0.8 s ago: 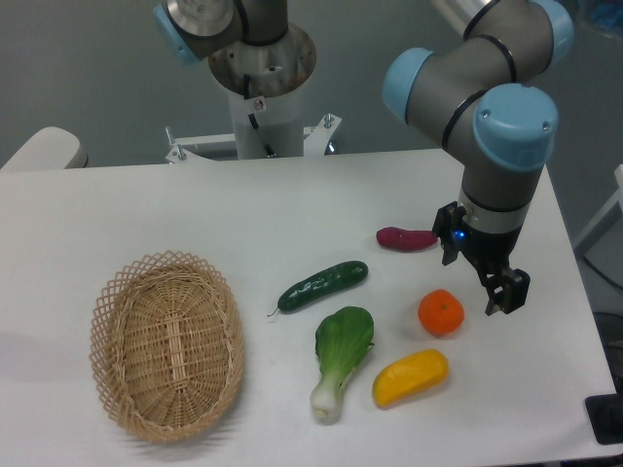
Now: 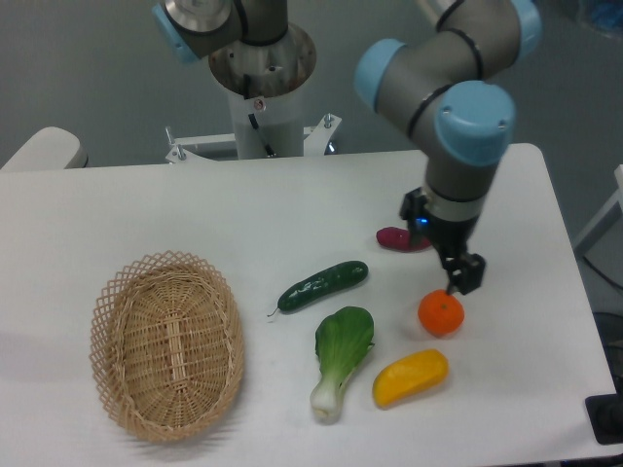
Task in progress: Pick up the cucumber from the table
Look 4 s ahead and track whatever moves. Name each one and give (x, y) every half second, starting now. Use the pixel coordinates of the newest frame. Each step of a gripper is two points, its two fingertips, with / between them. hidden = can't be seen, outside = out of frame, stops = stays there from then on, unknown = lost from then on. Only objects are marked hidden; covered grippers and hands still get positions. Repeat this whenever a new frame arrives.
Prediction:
dark green cucumber: (322, 286) (322, 286) (322, 286) (322, 286) (322, 286) (327, 287) (350, 286) (414, 293) (468, 301)
gripper: (456, 289)/(420, 245) (376, 266)/(343, 229) (348, 280)/(315, 246) (341, 293)/(311, 257) (339, 297)/(312, 261) (331, 288)/(323, 277) (351, 288)/(345, 279) (419, 297)/(412, 287) (488, 302)/(480, 291)

